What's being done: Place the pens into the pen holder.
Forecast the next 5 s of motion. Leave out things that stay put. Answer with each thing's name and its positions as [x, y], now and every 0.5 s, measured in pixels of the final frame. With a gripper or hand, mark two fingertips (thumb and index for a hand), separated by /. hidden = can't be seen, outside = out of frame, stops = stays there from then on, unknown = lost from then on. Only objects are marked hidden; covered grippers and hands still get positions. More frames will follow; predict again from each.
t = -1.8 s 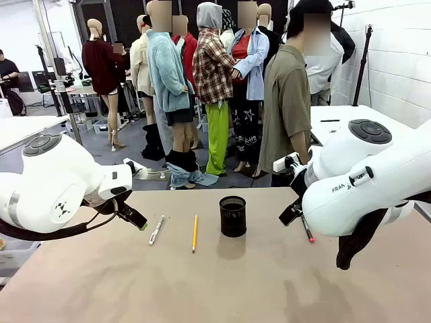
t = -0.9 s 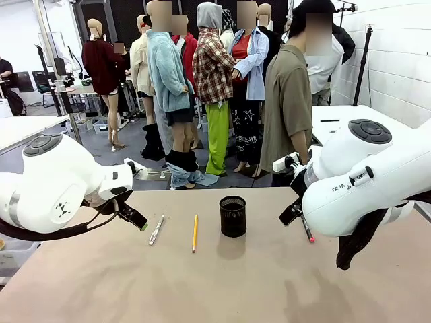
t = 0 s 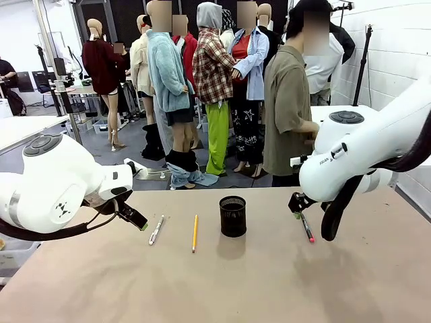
black pen with red end: [307, 227] [307, 227] [307, 227] [307, 227] [311, 229] [307, 226] [274, 200] [258, 177] [255, 173] [248, 174] [239, 175]
hand on the left: [327, 131]/[333, 133] [350, 124]/[356, 126] [348, 129]/[354, 131] [345, 133]/[353, 135] [335, 116]/[340, 119] [323, 105]/[327, 107] outside [321, 104]/[324, 108] stops
robot's right gripper: [322, 209]/[297, 216] [325, 221]/[299, 225] [323, 225]/[297, 228] [316, 226]/[302, 228] [312, 227]/[308, 228] [309, 230]/[306, 231] [280, 197]/[277, 198] [248, 164]/[246, 165] [245, 170]/[245, 172] [247, 172]/[247, 174] [236, 173]/[237, 175]

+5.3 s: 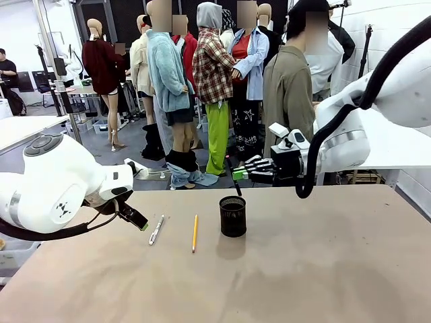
black pen with red end: [234, 176] [231, 183] [231, 191] [230, 208] [230, 216] stops
orange pencil: hidden hidden hidden hidden hidden [322, 103] [321, 104] [319, 105] [316, 108] [311, 111] [286, 120]
black pen with blue end: hidden hidden hidden hidden hidden [323, 102] [322, 103] [321, 104] [317, 107] [311, 110] [286, 119]
hand on the left: [319, 104]/[323, 108] outside outside outside outside [323, 103]/[327, 106] [322, 103]/[327, 107] [321, 102]/[328, 108] [318, 105]/[325, 110] [313, 109]/[319, 114] [289, 117]/[294, 122]
hand on the right: outside outside outside outside outside [319, 101]/[326, 102] [318, 102]/[324, 103] [315, 103]/[321, 105] [312, 105]/[318, 108] [307, 107]/[314, 111] [285, 115]/[289, 121]
robot's left gripper: [145, 227]/[124, 215] [144, 227]/[124, 215] [144, 227]/[124, 215] [144, 227]/[124, 215] [144, 227]/[124, 215] [144, 227]/[124, 215] [144, 227]/[124, 214] [144, 227]/[124, 215] [145, 228]/[125, 215] [162, 226]/[141, 216] [167, 230]/[145, 222]
robot's right gripper: [232, 174]/[233, 176] [227, 180]/[228, 182] [229, 189]/[230, 190] [229, 194]/[231, 196] [236, 188]/[241, 196] [285, 174]/[286, 184] [343, 164]/[336, 169] [372, 183]/[356, 186] [404, 199]/[383, 199] [406, 204]/[385, 204] [404, 204]/[384, 204]

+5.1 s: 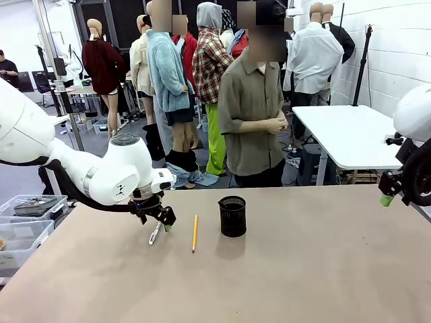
white pen: [156, 229] [154, 229] [153, 229] [151, 228] [155, 230] [175, 206] [168, 204] [155, 204] [143, 195] [135, 190] [139, 187]
orange pencil: [280, 122] [273, 127] [266, 133] [254, 143] [233, 148] [226, 153] [226, 154] [232, 154] [234, 152] [228, 159] [226, 177]
black pen with blue end: [280, 121] [273, 127] [267, 132] [256, 141] [231, 146] [224, 151] [225, 152] [230, 151] [233, 150] [229, 156] [229, 174]
hand on the left: [283, 119]/[288, 124] [274, 125]/[279, 130] [265, 131]/[270, 137] [253, 137]/[256, 143] [232, 143]/[234, 150] [225, 148]/[227, 154] [226, 149]/[228, 155] [231, 148]/[233, 154] [234, 146]/[235, 153] [230, 151]/[231, 159] [232, 170]/[229, 178]
hand on the right: [279, 116]/[284, 124] [274, 123]/[274, 130] [268, 130]/[265, 137] [264, 142]/[262, 150] [284, 179]/[286, 187] [284, 190]/[287, 199] [282, 191]/[284, 199] [284, 191]/[286, 199] [290, 190]/[293, 198] [293, 190]/[296, 198] [294, 189]/[296, 197]
robot's left gripper: [168, 230]/[146, 222] [164, 229]/[144, 223] [159, 229]/[148, 225] [154, 227]/[151, 226] [159, 230]/[156, 229] [174, 206]/[172, 205] [167, 194]/[166, 193] [164, 207]/[165, 205] [145, 195]/[146, 193] [133, 192]/[134, 190] [141, 188]/[142, 186]

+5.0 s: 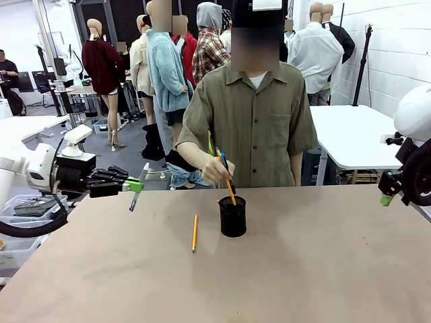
white pen: [139, 187] [134, 184] [54, 162] [51, 152] [101, 151] [150, 149] [173, 159] [212, 166] [232, 174] [239, 187] [240, 203]
orange pencil: [226, 177] [233, 199] [227, 205] [224, 207] stops
black pen with blue end: [229, 174] [236, 201] [231, 209] [229, 212] stops
hand on the left: [232, 170]/[229, 178] [241, 199]/[236, 203] [225, 164]/[222, 170] [215, 160]/[212, 166] [207, 176]/[204, 183] [200, 191]/[197, 199] [202, 191]/[199, 199] [211, 189]/[208, 198] [216, 189]/[214, 198] stops
hand on the right: [294, 189]/[296, 197] [294, 189]/[296, 197] [293, 189]/[295, 197] [291, 189]/[293, 197] [288, 190]/[290, 198] [284, 190]/[287, 199] [284, 190]/[287, 198] [289, 188]/[292, 196] stops
robot's left gripper: [141, 188]/[142, 186] [132, 185]/[134, 182] [35, 158]/[36, 155] [56, 142]/[56, 139] [143, 151]/[142, 149] [153, 149]/[152, 147] [178, 158]/[178, 156] [221, 161]/[220, 159] [236, 175]/[236, 173] [242, 180]/[241, 179] [242, 186]/[241, 182]

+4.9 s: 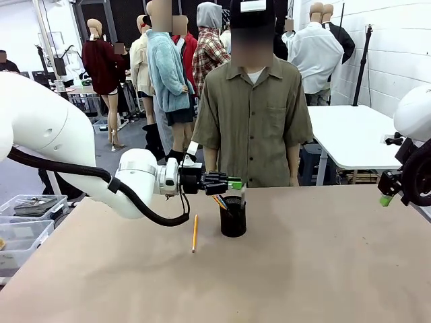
white pen: [243, 201] [228, 211] stops
robot's left gripper: [242, 186]/[241, 183] [232, 177]/[230, 169] [186, 135]/[178, 124] [169, 179]/[155, 172] [158, 235]/[144, 229] [155, 232]/[141, 227] [156, 233]/[142, 228] [156, 238]/[140, 234] stops

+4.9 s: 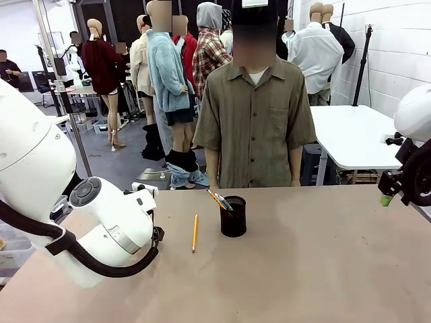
robot's left gripper: [158, 238]/[142, 234] [155, 225]/[139, 222] [136, 197]/[119, 192] [130, 216]/[113, 211] [139, 206]/[122, 202] [147, 211]/[130, 209] [142, 190]/[124, 188] [128, 215]/[116, 203] [120, 224]/[111, 209] [128, 227]/[120, 211] [149, 244]/[143, 229]

